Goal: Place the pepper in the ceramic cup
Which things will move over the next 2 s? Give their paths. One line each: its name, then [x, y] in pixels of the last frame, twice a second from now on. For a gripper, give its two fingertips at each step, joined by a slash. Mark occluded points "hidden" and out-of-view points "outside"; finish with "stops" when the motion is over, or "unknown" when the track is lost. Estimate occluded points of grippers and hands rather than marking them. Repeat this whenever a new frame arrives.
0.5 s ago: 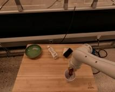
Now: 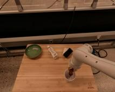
dark red pepper: [71, 72] [71, 72] [71, 72] [68, 73] [68, 74]
robot's right gripper: [71, 71]/[68, 70] [73, 72]/[65, 69] [76, 73]/[62, 69] [76, 74]/[62, 70] [77, 74]/[63, 70]

